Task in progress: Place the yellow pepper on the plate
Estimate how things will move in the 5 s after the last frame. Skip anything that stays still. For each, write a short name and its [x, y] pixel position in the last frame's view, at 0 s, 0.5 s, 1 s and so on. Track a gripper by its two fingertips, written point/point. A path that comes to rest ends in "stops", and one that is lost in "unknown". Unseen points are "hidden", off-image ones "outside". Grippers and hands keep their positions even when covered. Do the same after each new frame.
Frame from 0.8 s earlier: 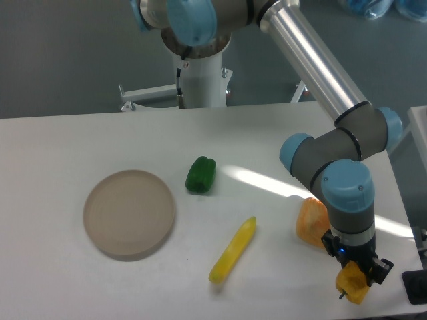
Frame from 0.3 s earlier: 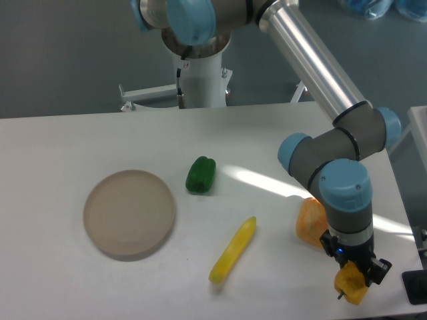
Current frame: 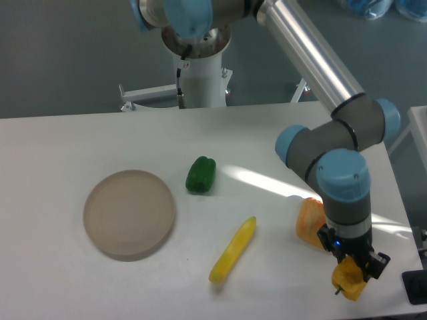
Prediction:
yellow bell pepper: [349, 278] [328, 244] [262, 208] [201, 187] [164, 197] [138, 206] [129, 207] stops
gripper: [367, 281]/[352, 272] [344, 246]/[327, 238] [278, 189]/[263, 184] [208, 182]/[193, 180] [167, 195]/[152, 193] [147, 204]/[133, 200] [140, 205]/[127, 199] [137, 206]/[124, 200] [141, 207]/[118, 196] [145, 206]/[114, 192] [215, 209]/[180, 199]

